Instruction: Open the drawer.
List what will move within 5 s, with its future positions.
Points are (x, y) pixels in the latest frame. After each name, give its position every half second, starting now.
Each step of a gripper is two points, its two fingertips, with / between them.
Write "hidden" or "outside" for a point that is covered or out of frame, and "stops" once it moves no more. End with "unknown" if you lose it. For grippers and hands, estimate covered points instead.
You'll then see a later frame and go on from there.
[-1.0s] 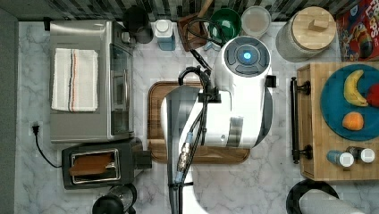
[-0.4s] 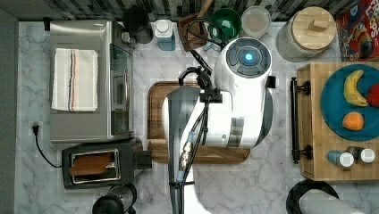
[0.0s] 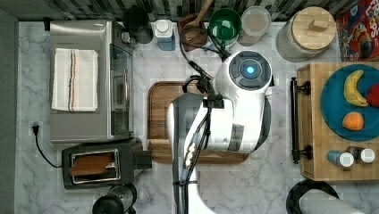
wooden drawer with black handle: (335, 121) (335, 121) (335, 121) (335, 121) (335, 121) (335, 121) (335, 121) (335, 121) (335, 121) (332, 121) (317, 121)
gripper: (233, 107)/(209, 90) (249, 116)/(223, 108) (277, 118)/(249, 117) (298, 117)/(270, 117) (308, 110)/(280, 111) (300, 114)/(275, 116) (308, 119)/(282, 120) (308, 121)/(282, 121) (301, 121)/(276, 120) (300, 124)/(275, 121) (296, 123)/(272, 118)

